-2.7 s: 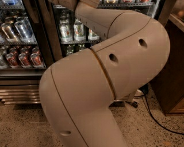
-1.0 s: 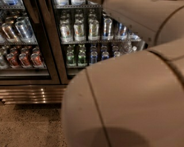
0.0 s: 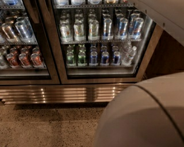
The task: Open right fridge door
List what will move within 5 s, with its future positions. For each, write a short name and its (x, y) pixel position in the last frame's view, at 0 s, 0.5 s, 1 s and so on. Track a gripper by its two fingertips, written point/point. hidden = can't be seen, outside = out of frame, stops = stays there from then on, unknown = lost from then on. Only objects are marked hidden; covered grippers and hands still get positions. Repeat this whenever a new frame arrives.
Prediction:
robot gripper: outside outside (57, 0)/(92, 0) (56, 17)/(91, 0) (31, 13)/(69, 0) (36, 8)/(74, 0) (45, 1)/(83, 0) (55, 0)/(89, 0) outside outside outside

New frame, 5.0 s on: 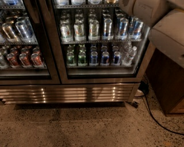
robot gripper: outside (56, 28)/(99, 3) (55, 31)/(95, 2) (55, 35)/(89, 1) (55, 31)/(85, 0) (56, 22)/(83, 0) (54, 11)/(78, 0) outside outside (52, 2)/(68, 0) (54, 6)/(67, 0)

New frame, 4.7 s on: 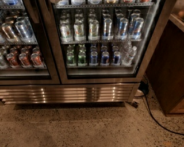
robot gripper: (52, 2)/(68, 0) (55, 8)/(67, 0) (58, 13)/(66, 0) (56, 19)/(63, 0) (47, 26)/(55, 0) (66, 32)/(69, 0) (79, 34)/(78, 0) (84, 33)/(82, 0) (82, 32)/(80, 0) (83, 30)/(83, 0) (88, 24)/(91, 0)

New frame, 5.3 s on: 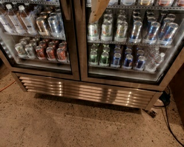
robot gripper: (91, 23)/(96, 0) (98, 23)/(104, 0) (98, 21)/(103, 0) (93, 17)/(99, 0) (90, 14)/(94, 0) (89, 15)/(94, 0) (95, 19)/(102, 0) (103, 25)/(114, 0) (112, 31)/(126, 0) (123, 35)/(137, 0) (128, 33)/(141, 0)

